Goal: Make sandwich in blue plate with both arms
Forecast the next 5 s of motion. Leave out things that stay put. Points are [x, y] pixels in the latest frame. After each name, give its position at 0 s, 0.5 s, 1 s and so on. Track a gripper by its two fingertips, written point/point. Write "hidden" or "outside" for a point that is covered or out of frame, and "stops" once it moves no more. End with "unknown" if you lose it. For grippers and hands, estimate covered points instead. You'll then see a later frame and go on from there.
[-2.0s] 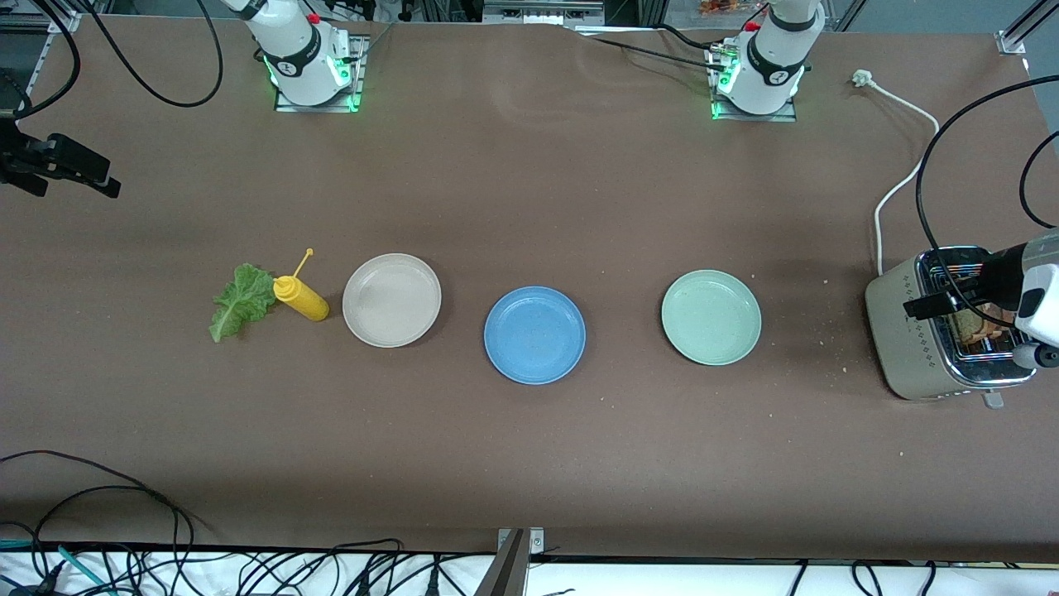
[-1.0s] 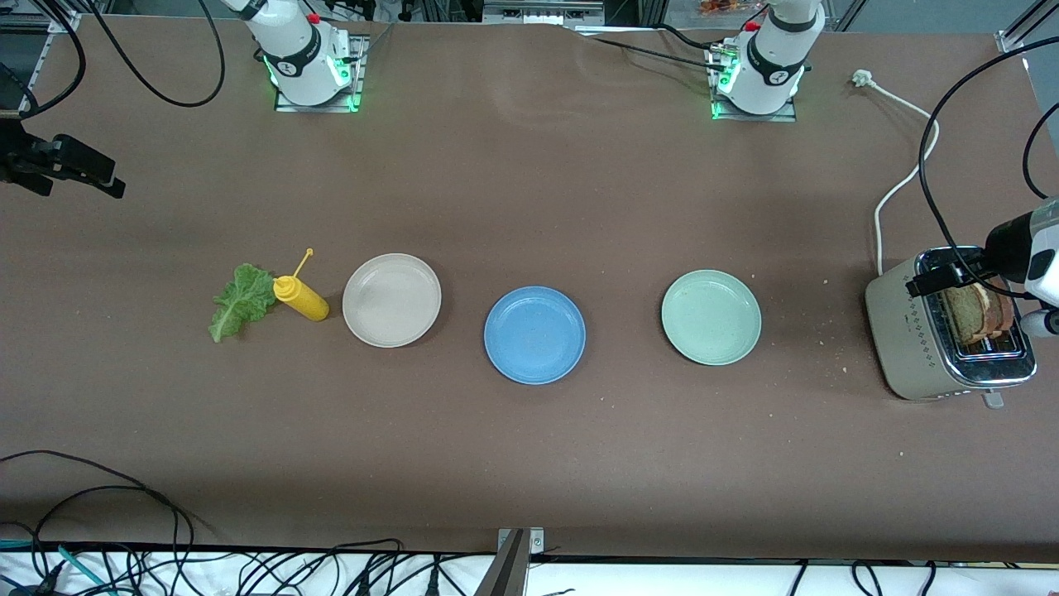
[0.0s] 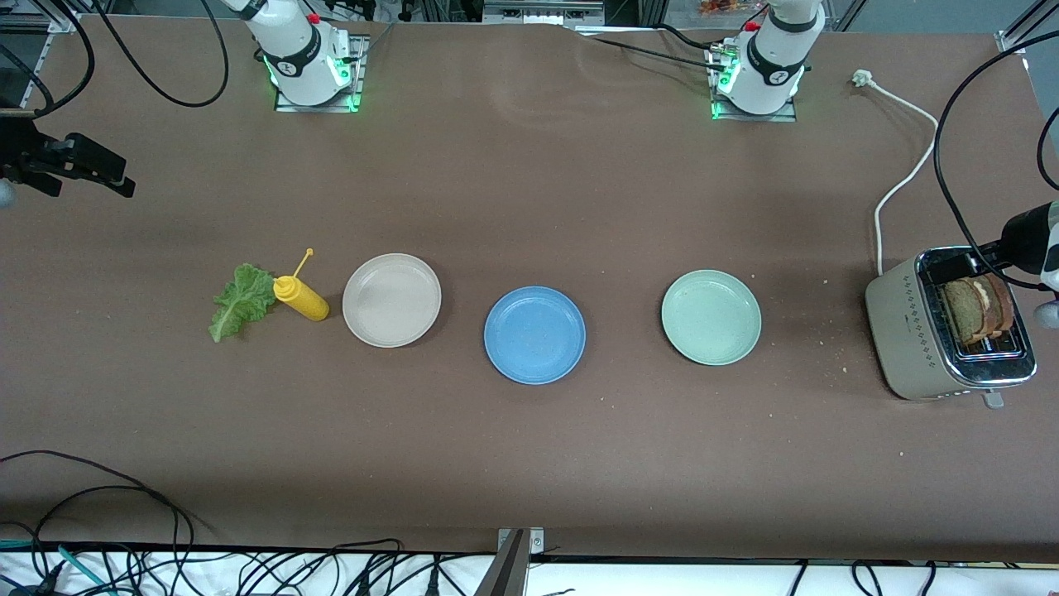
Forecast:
robot's left gripper: [923, 277]/[978, 260] [924, 275]/[980, 258] [927, 274]/[983, 257] [927, 272]/[985, 255] [930, 270]/[987, 254] [930, 270]/[986, 253] [932, 268]/[988, 251] [931, 262]/[987, 245] [929, 261]/[985, 244] [927, 258]/[984, 243] [951, 266]/[1006, 251]

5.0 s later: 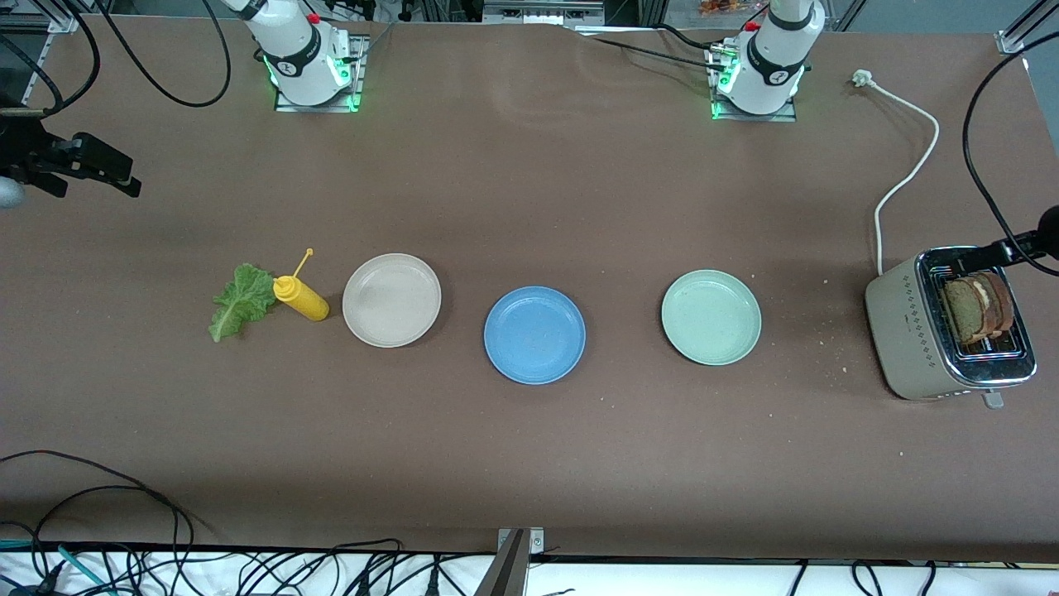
bread slice: [956, 311] [956, 311] [956, 311] [956, 311] [956, 311] [956, 311] [953, 311] [953, 311] [954, 296] [956, 276] [918, 265]
robot's left gripper: [951, 266]/[1006, 251] [956, 302]/[1008, 290] [939, 313]/[987, 302] [947, 312]/[997, 301] [948, 312]/[998, 301] [939, 314]/[988, 304] [944, 313]/[974, 307] [955, 311]/[963, 309] [973, 300]/[979, 299] [1004, 259]/[1011, 258] [938, 252]/[942, 251]

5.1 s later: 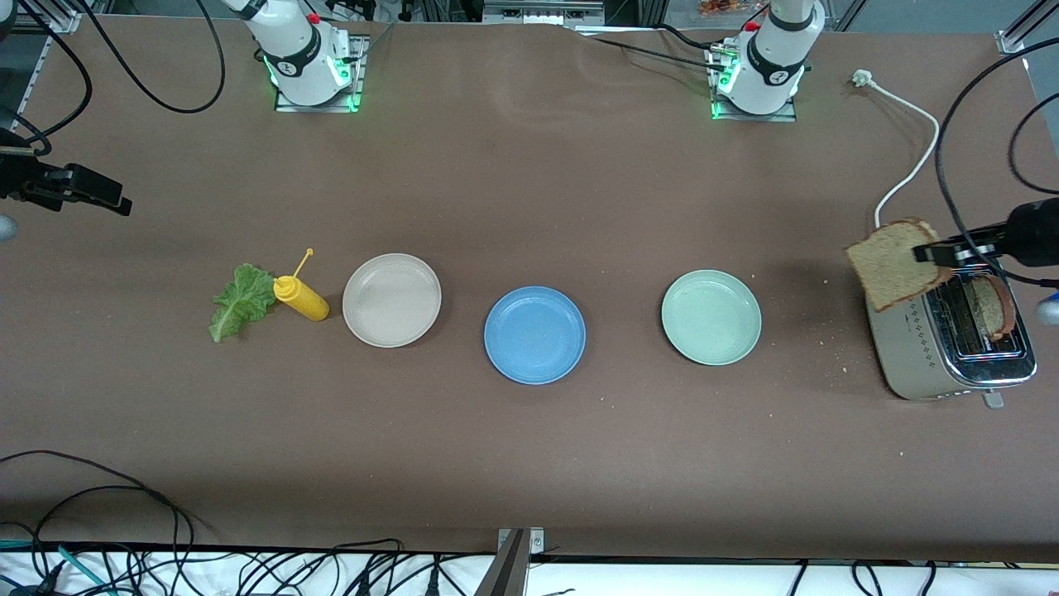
bread slice: [898, 265] [796, 283] [682, 324] [609, 346] [558, 339] [542, 339] [537, 339] [531, 342] [532, 342] stops
green lettuce leaf: [242, 300] [242, 300] [242, 300] [242, 300] [242, 300] [242, 300] [242, 299] [245, 297] [241, 295] [233, 293] [200, 278]
robot's left gripper: [915, 253]/[920, 251] [818, 266]/[822, 263] [700, 313]/[702, 310] [621, 328]/[622, 326] [563, 323]/[565, 321] [551, 325]/[553, 323] [541, 319]/[543, 317] [536, 328]/[539, 326] [535, 331]/[542, 326] [539, 338]/[554, 326] [540, 330]/[561, 318]
robot's right gripper: [62, 205]/[126, 209] [64, 205]/[127, 210] [58, 206]/[120, 212] [54, 218]/[111, 228] [79, 244]/[133, 254] [141, 274]/[186, 289] [196, 291]/[233, 313] [212, 292]/[247, 313] [228, 301]/[238, 307] [216, 303]/[221, 306] [183, 288]/[187, 290]

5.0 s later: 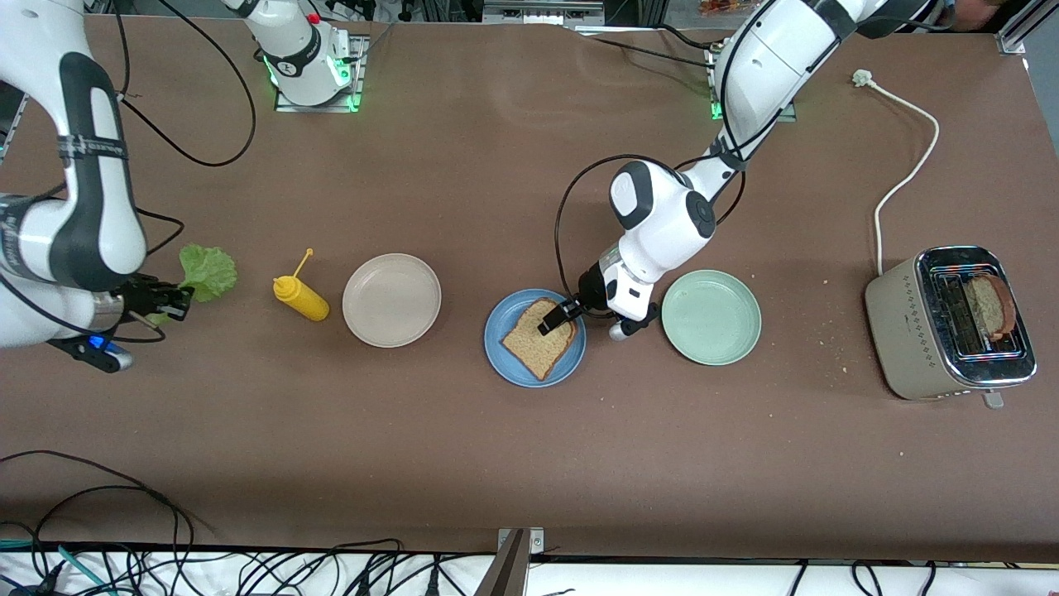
green lettuce leaf: [200, 278] [175, 250] [200, 240] [246, 235] [375, 258] [494, 298] [529, 333] [529, 356] stops
robot's left gripper: [540, 330]/[561, 318] [549, 318]/[576, 308] [570, 316]/[607, 305] [680, 303]/[725, 286] [816, 286]/[864, 268] [894, 272]/[952, 259] [903, 271]/[965, 263] stops
robot's right gripper: [183, 288]/[187, 290] [160, 262]/[165, 265] [171, 249]/[177, 251] [224, 245]/[229, 248] [362, 270]/[366, 273] [488, 311]/[491, 314] [520, 340]/[526, 347] [508, 320]/[538, 343] [473, 307]/[514, 327] [349, 308]/[403, 311] [225, 301]/[282, 291]

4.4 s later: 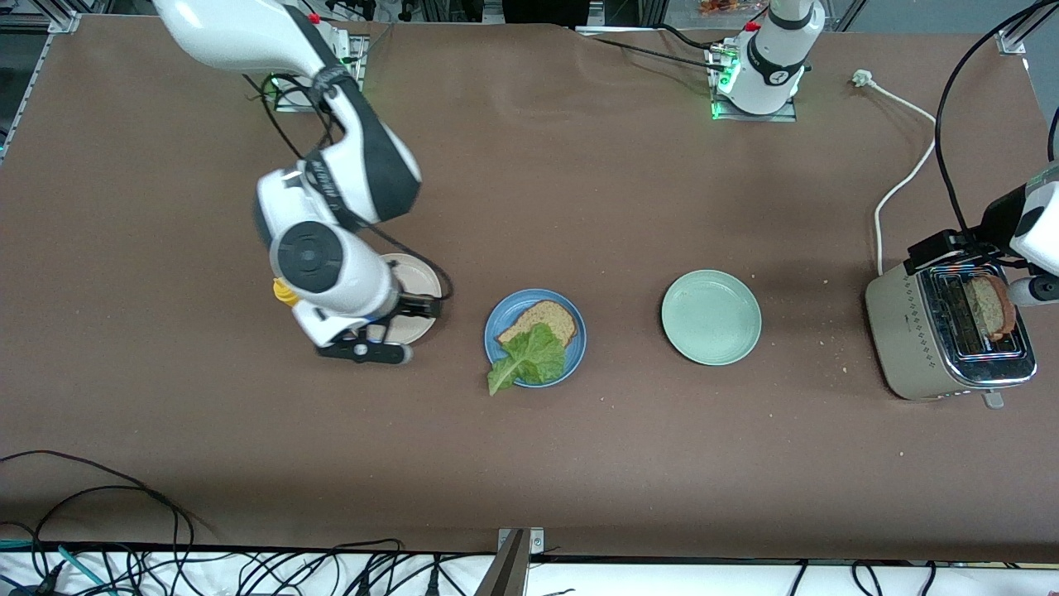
yellow mustard bottle: [301, 298] [301, 298] [301, 298] [301, 298] [301, 298] [301, 298] [301, 298] [302, 297] [307, 292] [310, 298] [345, 305]
robot's right gripper: [375, 307]/[427, 313] [249, 303]/[306, 296] [166, 290]/[218, 271] [170, 284]/[202, 252] [209, 302]/[227, 261] [256, 315]/[268, 273] [288, 312]/[295, 268] [303, 312]/[308, 270] [314, 302]/[316, 286] [305, 301]/[306, 294] [326, 306]/[327, 301]

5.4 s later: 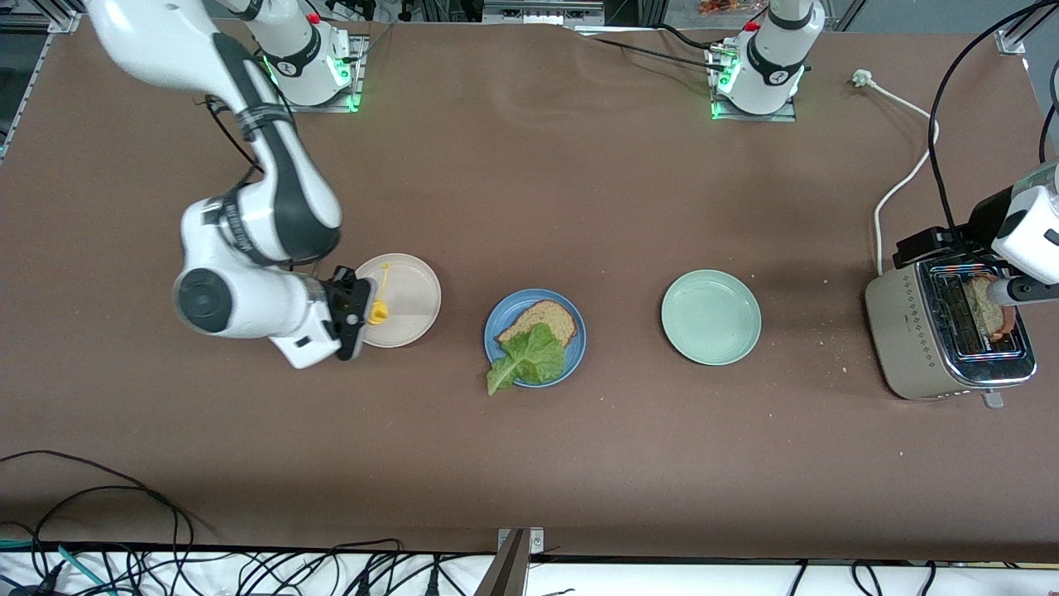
bread slice: [983, 306] [983, 306] [983, 306] [983, 306] [983, 306] [983, 306] [983, 306] [983, 306] [980, 294] [976, 272] [972, 251]
yellow mustard bottle: [372, 311] [365, 312] [373, 316] [392, 318] [377, 316] [374, 313] [317, 305] [296, 288] stops
robot's left gripper: [896, 261]/[958, 255] [896, 261]/[957, 255] [895, 262]/[956, 256] [939, 260]/[999, 254] [1001, 267]/outside [1012, 297]/outside [990, 308]/[1036, 299] [979, 309]/[1011, 303] [991, 307]/[998, 306] [1043, 280]/[1049, 280] [1024, 234]/[1029, 233]
robot's right gripper: [359, 308]/[359, 305] [380, 314]/[380, 312] [397, 314]/[397, 311] [406, 319]/[405, 317] [393, 319]/[393, 316] [357, 327]/[357, 324] [309, 312]/[309, 309] [299, 288]/[298, 286] [302, 279]/[301, 276] [302, 285]/[301, 283] [303, 293]/[298, 281]

